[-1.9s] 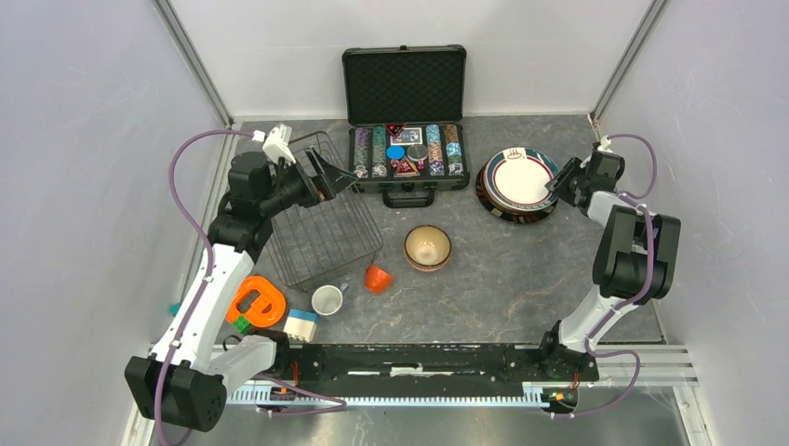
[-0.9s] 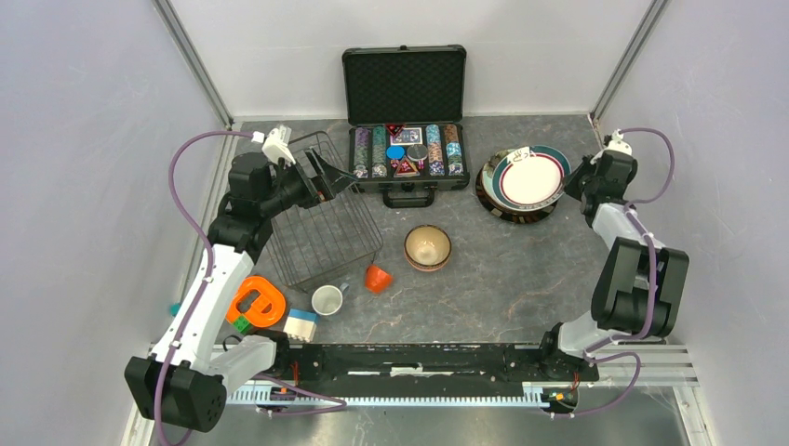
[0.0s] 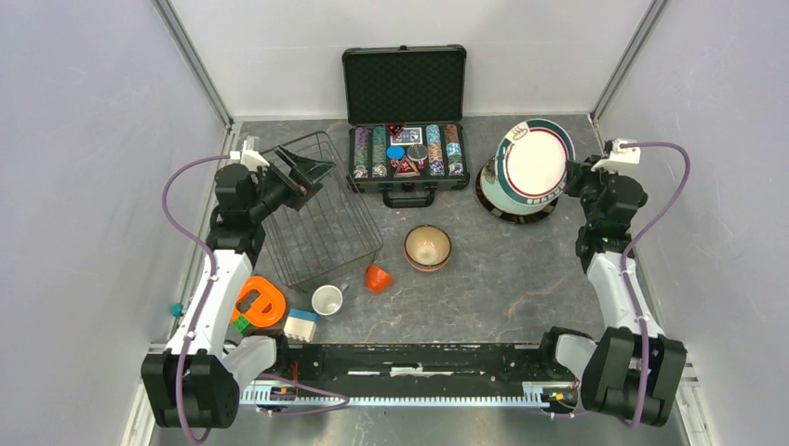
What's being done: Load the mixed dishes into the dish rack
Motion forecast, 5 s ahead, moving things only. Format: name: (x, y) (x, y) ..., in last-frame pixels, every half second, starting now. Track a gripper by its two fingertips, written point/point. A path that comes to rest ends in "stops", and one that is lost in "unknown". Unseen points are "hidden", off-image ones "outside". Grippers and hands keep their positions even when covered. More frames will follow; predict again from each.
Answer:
white plate with green and red rim: (535, 161) (483, 158) (448, 178) (440, 197) (433, 198) (426, 189) (421, 186) (411, 183) (405, 183) (396, 184) (370, 184)
robot's left gripper: (321, 183)/(333, 164) (350, 174)/(363, 158) (382, 178)/(395, 160) (406, 182)/(418, 164) (407, 183)/(419, 163) (420, 180)/(421, 175) (420, 177)/(421, 176) (412, 177)/(412, 176) (407, 177)/(408, 176) (402, 183)/(402, 182) (383, 175)/(384, 174)
robot's right gripper: (570, 161)/(570, 161) (516, 154)/(516, 154) (473, 187)/(473, 187) (448, 203)/(448, 203) (441, 203)/(441, 203) (424, 207)/(424, 207) (416, 216)/(426, 206) (415, 221)/(438, 203) (426, 219)/(459, 201) (419, 213)/(455, 191) (429, 207)/(464, 188)

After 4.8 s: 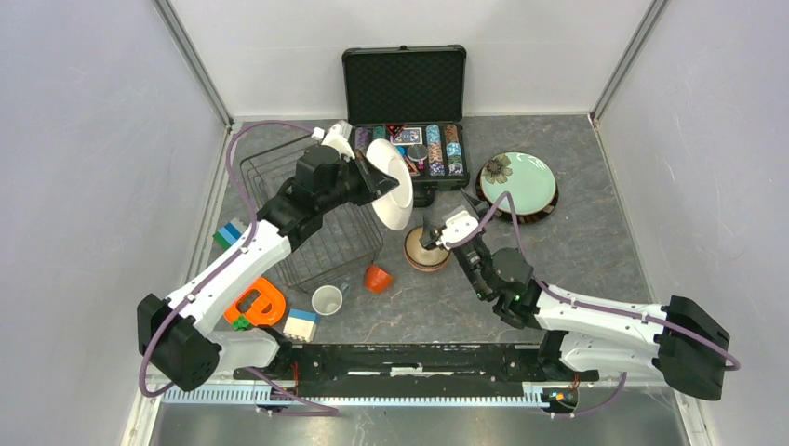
white plate with green and red rim: (390, 185) (349, 183) (308, 181) (289, 181) (286, 184) (284, 186) stops
robot's left gripper: (395, 181)/(396, 181) (352, 159)/(352, 159) (304, 165)/(305, 164) (300, 171)/(301, 171) (291, 172)/(291, 172) (290, 175)/(291, 174) (289, 180)/(290, 179) (284, 183)/(291, 179) (276, 184)/(295, 176) (281, 169)/(281, 169) (303, 162)/(303, 162)
robot's right gripper: (423, 209)/(458, 188) (432, 207)/(466, 189) (427, 212)/(459, 193) (425, 216)/(456, 195) (422, 218)/(452, 197) (421, 219)/(451, 198) (421, 219)/(452, 197) (421, 219)/(452, 198) (422, 220)/(452, 199) (422, 220)/(452, 199) (449, 199)/(483, 185)

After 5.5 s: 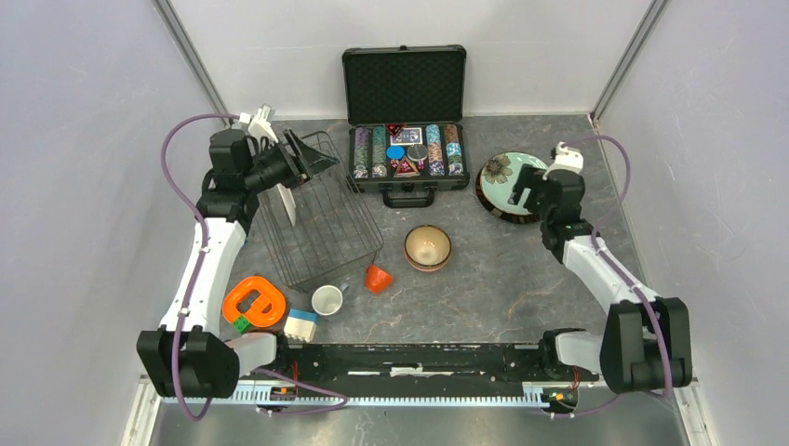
robot's left gripper: (326, 167)/(338, 161) (342, 174)/(357, 168) (365, 183)/(383, 180) (437, 189)/(460, 192) (471, 197)/(495, 198) (481, 193)/(501, 192) (486, 197)/(492, 196) stops
robot's right gripper: (515, 187)/(548, 194) (537, 190)/(560, 204) (544, 168)/(566, 178) (543, 182)/(556, 185) (551, 185)/(555, 186) (551, 193)/(553, 194) (550, 203)/(550, 203) (548, 204)/(553, 206) (545, 205)/(551, 207) (542, 207)/(550, 211) (541, 208)/(553, 215)

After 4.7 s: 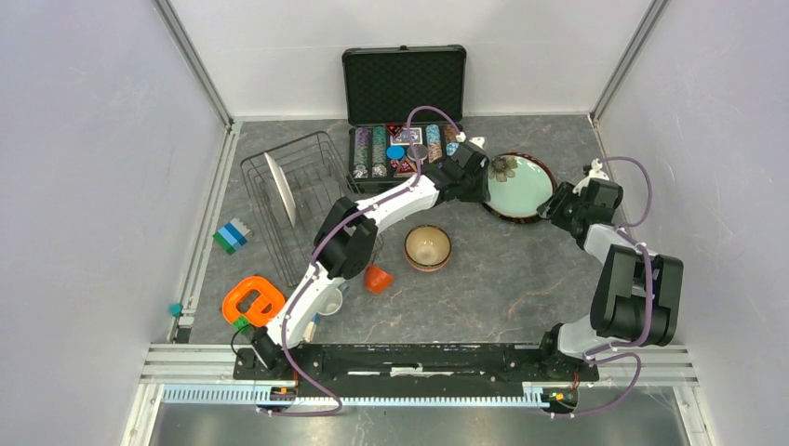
robot's left gripper: (483, 199)/(490, 199) (487, 201)/(493, 201) (491, 203)/(497, 204) (494, 206)/(500, 206) (493, 211)/(498, 211) (489, 212)/(499, 212) (483, 196)/(499, 195) (483, 183)/(488, 183) (484, 179)/(487, 179) (492, 175)/(494, 175) (494, 175)/(496, 174)
robot's right gripper: (540, 208)/(552, 214) (538, 207)/(551, 216) (536, 205)/(545, 215) (535, 206)/(540, 214) (539, 208)/(539, 208) (539, 211)/(539, 211) (537, 210)/(537, 210) (533, 208)/(533, 208) (535, 200)/(535, 202) (536, 193)/(537, 198) (536, 193)/(537, 196)

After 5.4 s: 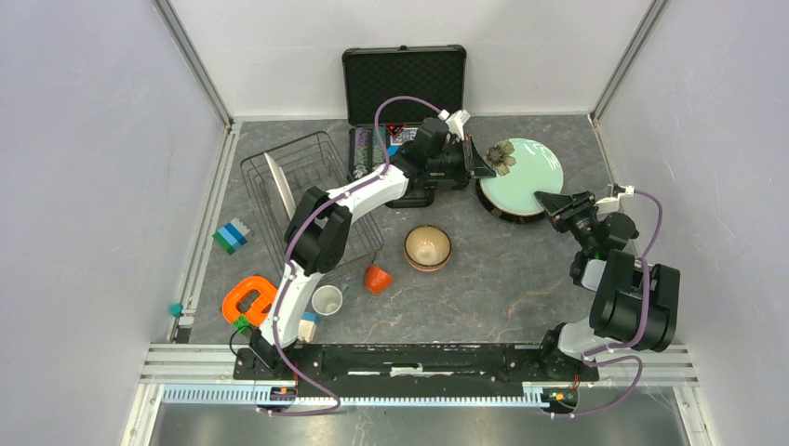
mint green flower plate: (521, 177) (523, 174) (531, 168) (511, 166) (488, 167) (476, 169) (469, 180) stops
robot's left gripper: (494, 176)/(496, 176) (496, 176)/(499, 176) (466, 165)/(490, 161) (434, 143)/(461, 139) (410, 139)/(423, 124) (428, 158)/(443, 142) (445, 163)/(457, 150) (451, 167)/(458, 159) (460, 159)/(461, 158) stops
robot's right gripper: (535, 192)/(536, 196) (538, 193)/(538, 193) (552, 182)/(552, 182) (542, 177)/(542, 177) (514, 174)/(514, 174) (496, 181)/(496, 181) (481, 189)/(481, 189) (481, 191)/(481, 191) (476, 194)/(480, 192) (470, 199)/(481, 193) (468, 199)/(491, 190)

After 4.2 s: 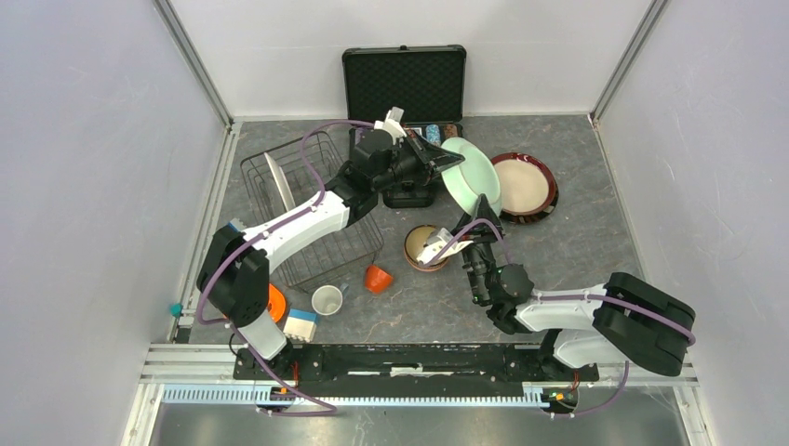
mint green flower plate: (471, 177) (469, 178) (467, 179) (454, 178) (441, 176) (428, 176) (406, 172) (373, 165) (336, 155) (314, 165) (297, 173)
robot's left gripper: (462, 159)/(463, 158) (464, 161)/(464, 160) (461, 160)/(461, 159) (450, 157)/(451, 157) (436, 159)/(437, 158) (429, 158)/(429, 158) (410, 158)/(410, 158) (376, 146)/(376, 145) (337, 138)/(337, 138) (315, 147)/(316, 147) (295, 152)/(295, 152)
robot's right gripper: (472, 197)/(479, 193) (469, 200)/(486, 192) (462, 202)/(489, 190) (445, 209)/(476, 190) (440, 213)/(471, 192) (453, 205)/(488, 188) (469, 199)/(506, 187) (473, 197)/(511, 187) stops

